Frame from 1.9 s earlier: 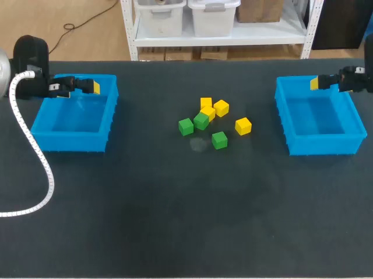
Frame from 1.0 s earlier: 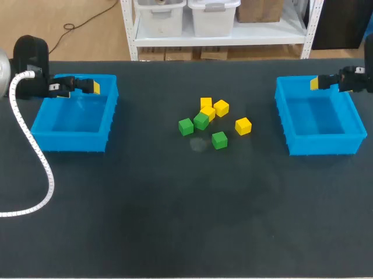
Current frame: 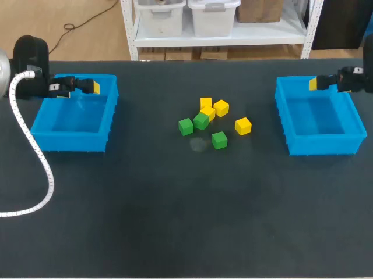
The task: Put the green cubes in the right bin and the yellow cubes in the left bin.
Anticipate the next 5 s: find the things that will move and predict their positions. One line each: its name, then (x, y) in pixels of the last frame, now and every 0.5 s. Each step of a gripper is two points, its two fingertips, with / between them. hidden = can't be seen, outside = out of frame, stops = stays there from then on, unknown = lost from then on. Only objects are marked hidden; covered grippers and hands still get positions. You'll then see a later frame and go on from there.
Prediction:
green cube: (220, 140) (220, 140) (220, 140) (220, 140) (220, 140) (220, 140) (221, 137) (267, 108) (316, 94) (322, 114) hidden
robot's right gripper: (311, 87)/(338, 89) (255, 101)/(285, 97) (226, 129)/(256, 120) (206, 146)/(236, 133) (206, 147)/(235, 135) (207, 148)/(235, 136) (216, 143)/(226, 139) (247, 96)/(259, 94) (317, 96)/(329, 97) (279, 87)/(312, 85) (202, 99)/(231, 85)

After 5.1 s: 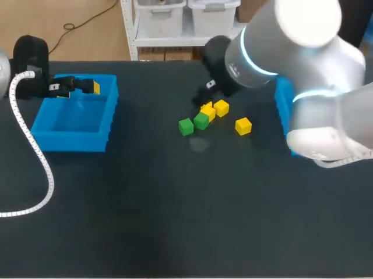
green cube: (186, 127) (186, 127) (186, 127) (186, 127) (186, 127) (186, 127) (186, 127) (186, 127) (182, 123) (206, 72) (279, 66)
robot's right gripper: (198, 105)/(225, 87) (207, 117)/(221, 90) (201, 126)/(200, 97) (201, 129)/(186, 106) (202, 132)/(179, 120) (197, 130)/(177, 115) (196, 132)/(180, 113) (195, 136)/(181, 115) (186, 128)/(181, 118) (207, 78)/(205, 69) (279, 70)/(281, 62)

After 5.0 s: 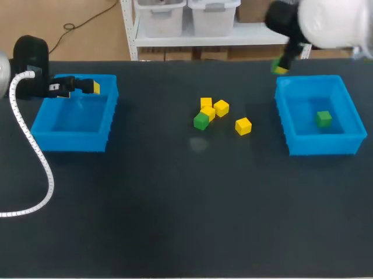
green cube: (279, 66) hidden hidden hidden hidden hidden hidden hidden hidden hidden (309, 101)
green cube: (201, 121) (201, 121) (201, 121) (201, 121) hidden hidden (201, 121) (201, 121) (201, 121) (200, 120) (203, 90)
robot's right gripper: (279, 70)/(281, 62) (311, 90)/(319, 79) (275, 85)/(281, 54) (232, 108)/(222, 77) (221, 120)/(198, 98) (215, 126)/(186, 114) (216, 129)/(190, 116) (213, 130)/(188, 118) (214, 127)/(189, 116) (203, 123)/(195, 118) (198, 100)/(191, 93)

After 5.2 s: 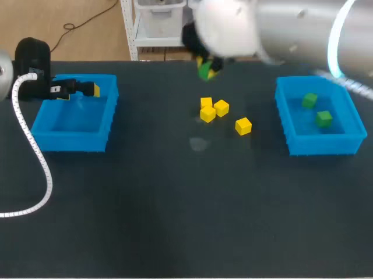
green cube: (206, 71) (282, 50) (311, 77) (303, 110) (302, 117) stops
robot's left gripper: (68, 96)/(96, 94) (68, 96)/(96, 94) (68, 96)/(96, 94) (68, 96)/(96, 94) (68, 96)/(96, 94) (72, 88)/(100, 90) (132, 82)/(160, 95) (179, 94)/(205, 109) (195, 109)/(221, 123) (193, 108)/(217, 124) (199, 117)/(207, 122)
robot's right gripper: (210, 75)/(203, 67) (284, 54)/(281, 45) (312, 79)/(312, 72) (309, 86)/(314, 72) (307, 92)/(319, 68) stops

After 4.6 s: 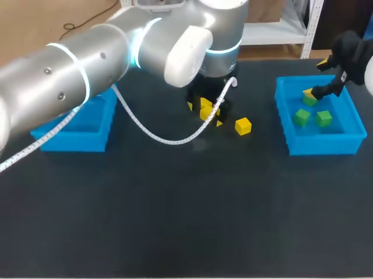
yellow cube: (207, 114) (206, 112) (160, 71) (121, 94) (82, 116) (75, 120) (75, 120) (75, 120) hidden (75, 120) (75, 120)
yellow cube: (243, 126) (243, 126) (243, 126) (243, 126) (243, 126) (243, 126) (243, 126) (243, 126) (242, 125) (221, 100) (150, 82)
robot's left gripper: (194, 109)/(217, 123) (198, 114)/(207, 119) (150, 76)/(160, 81) (64, 98)/(77, 101) (68, 89)/(100, 99) (163, 88)/(191, 108) (222, 110)/(239, 135) (232, 112)/(249, 134) (234, 122)/(246, 137) (225, 101)/(232, 107) (142, 75)/(152, 80)

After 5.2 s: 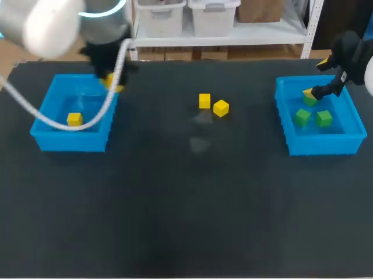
yellow cube: (112, 81) (75, 128) hidden hidden hidden hidden hidden hidden hidden hidden hidden
robot's left gripper: (103, 85)/(115, 89) (59, 108)/(80, 112) (116, 81)/(149, 96) (179, 79)/(200, 102) (196, 77)/(204, 103) (208, 98)/(203, 120) (210, 97)/(206, 118) (209, 94)/(203, 114) (202, 96)/(200, 117) (203, 92)/(203, 114) (203, 98)/(204, 116)

